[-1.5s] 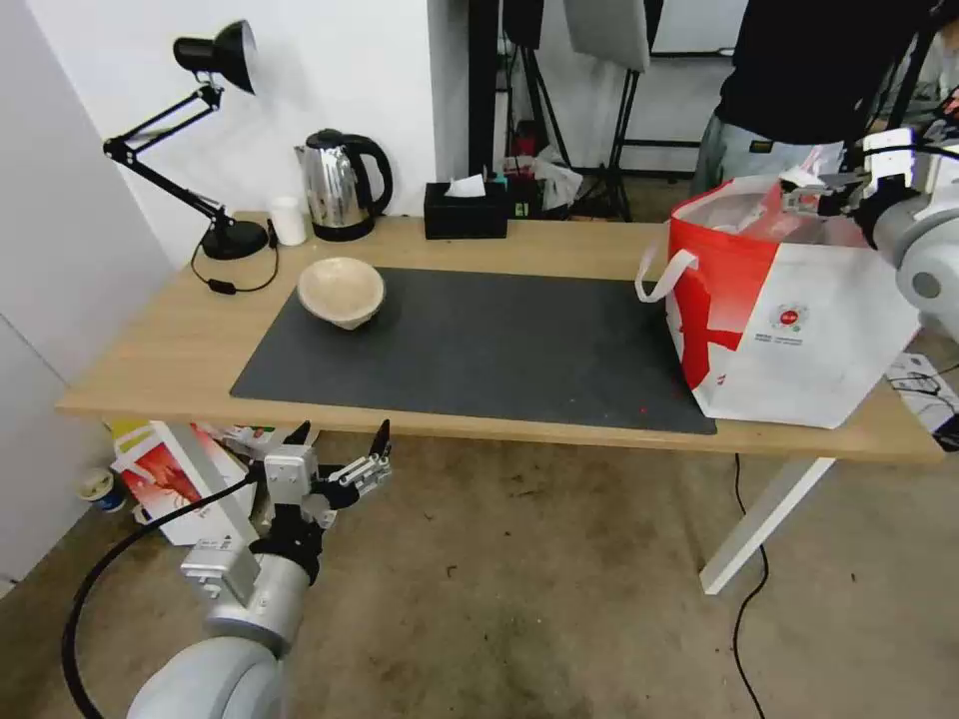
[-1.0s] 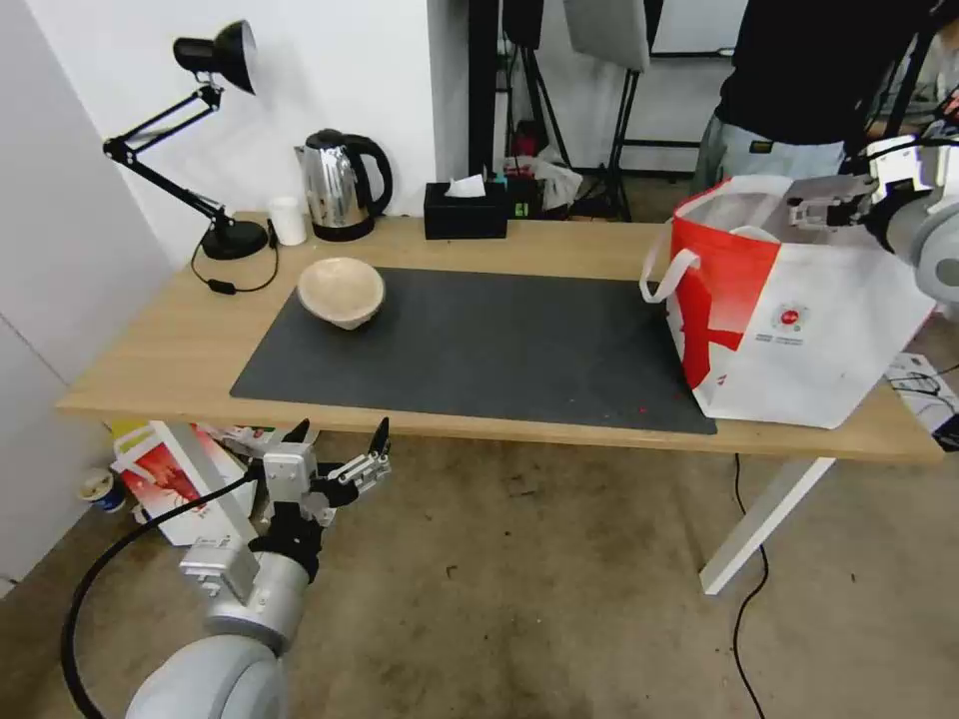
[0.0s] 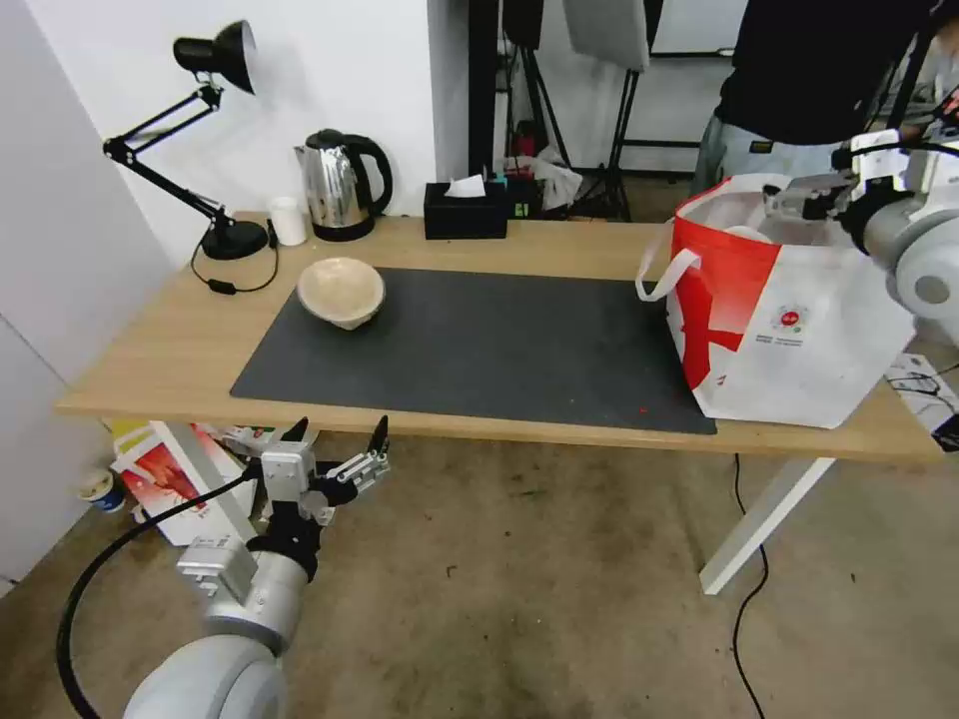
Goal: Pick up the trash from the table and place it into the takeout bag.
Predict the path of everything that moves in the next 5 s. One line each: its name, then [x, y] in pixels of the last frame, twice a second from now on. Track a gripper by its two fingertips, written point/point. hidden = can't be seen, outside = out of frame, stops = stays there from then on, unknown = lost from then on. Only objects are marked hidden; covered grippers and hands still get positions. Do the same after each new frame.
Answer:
robot's right gripper: [849, 165]/[762, 178] [810, 145]/[729, 147] [774, 158]/[695, 159] [702, 222]/[628, 229] [694, 287]/[616, 289] [761, 396]/[667, 382] [759, 446]/[667, 430] [732, 457]/[645, 447] [711, 461]/[627, 457] stops

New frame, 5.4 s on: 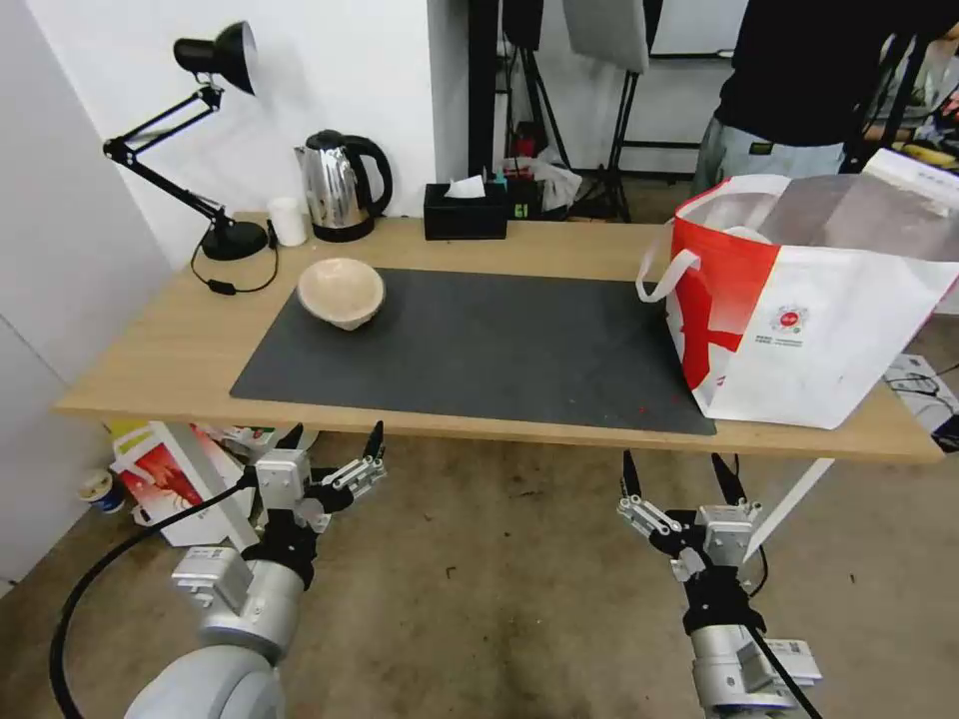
robot's left gripper: [304, 428]/[380, 425] [298, 422]/[374, 417] [289, 391]/[361, 379] [261, 359]/[322, 335] [275, 318]/[305, 271] [310, 320]/[329, 266] [318, 318]/[339, 267] [311, 313]/[334, 263] [297, 311]/[319, 262] [288, 312]/[312, 263] [298, 315]/[321, 268]

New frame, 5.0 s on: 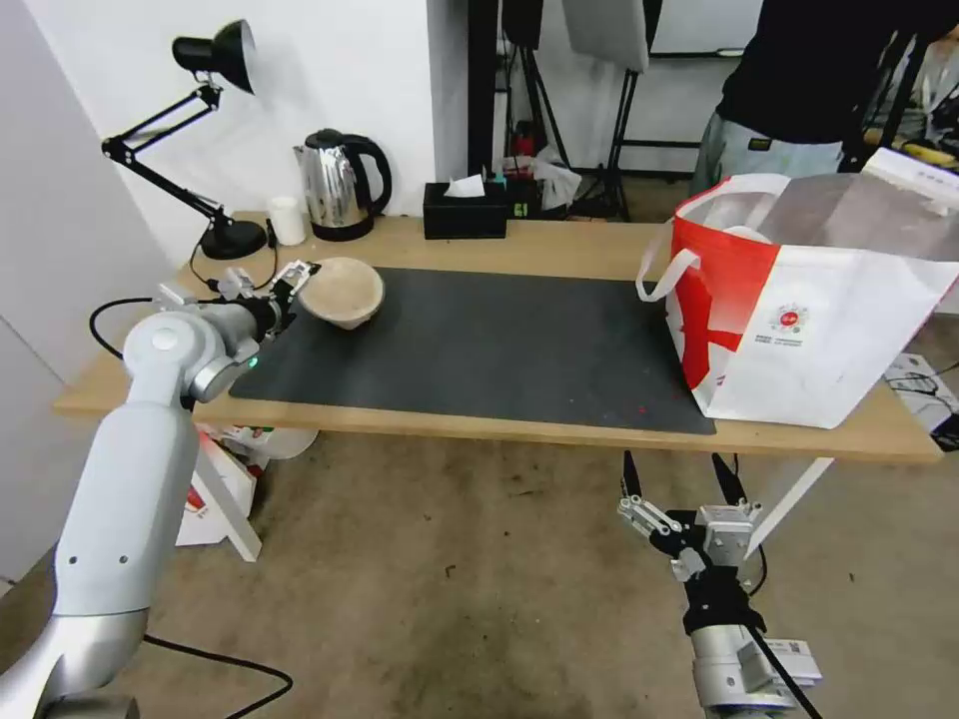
beige paper bowl: [342, 292] [342, 292] [342, 292] [344, 290] [349, 288] [364, 285] [363, 279] [421, 208] [480, 137] [542, 92] [606, 88]
robot's left gripper: [298, 315]/[321, 268] [302, 316]/[326, 270] [315, 313]/[339, 268] [322, 315]/[346, 271] [332, 309]/[349, 280] [336, 298]/[339, 293] [335, 294]/[335, 294] [355, 220]/[355, 220] [411, 152]/[411, 152] [495, 114]/[495, 114] [565, 109]/[565, 109]

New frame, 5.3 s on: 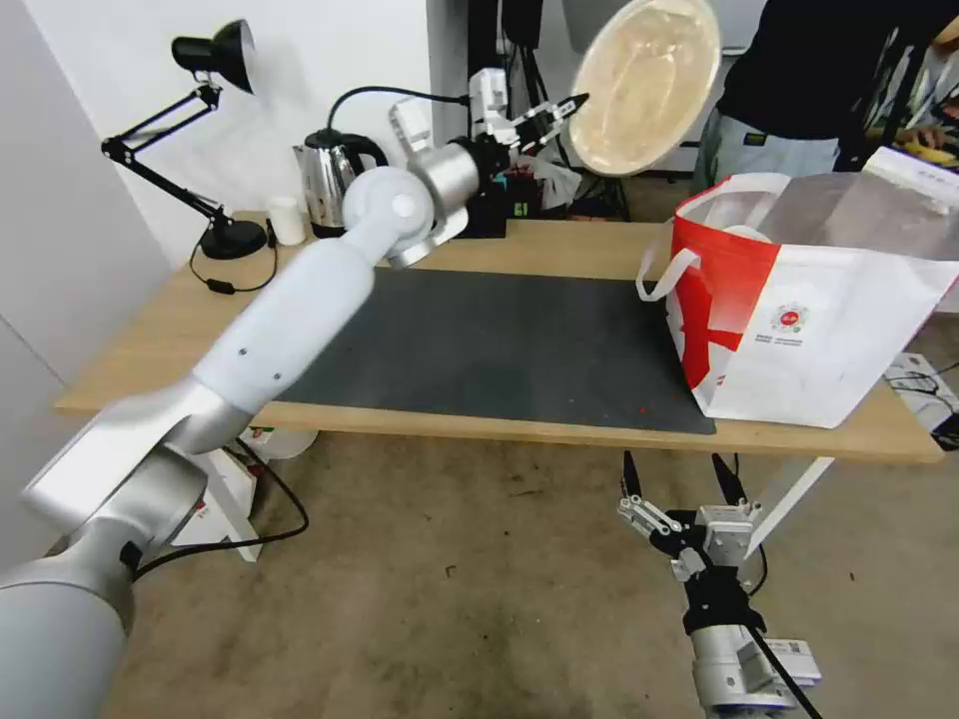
beige paper bowl: [644, 85] [680, 103] [709, 131] [719, 160] [732, 172] [775, 139] [816, 122] [808, 165] [792, 187] hidden hidden
robot's left gripper: [581, 101]/[581, 101] [620, 110]/[620, 110] [662, 137]/[662, 136] [672, 163]/[672, 163] [681, 176]/[681, 176] [710, 135]/[710, 135] [762, 110]/[762, 110] [747, 163]/[748, 163] [732, 189]/[733, 189] [731, 186]/[747, 187] [712, 171]/[766, 173]

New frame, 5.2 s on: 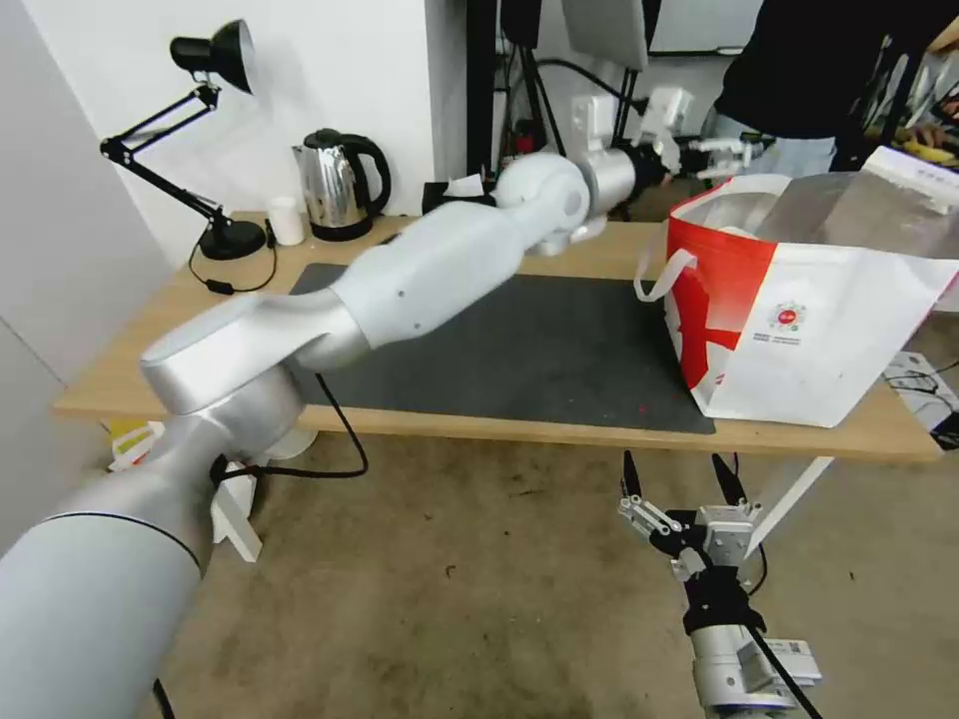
robot's left gripper: [704, 145]/[773, 147] [561, 91]/[622, 93] [374, 132]/[426, 134] [293, 226]/[351, 240] [237, 308]/[318, 327] [248, 404]/[331, 408] [274, 449]/[351, 450] [278, 459]/[354, 460] [272, 450]/[349, 451] stops

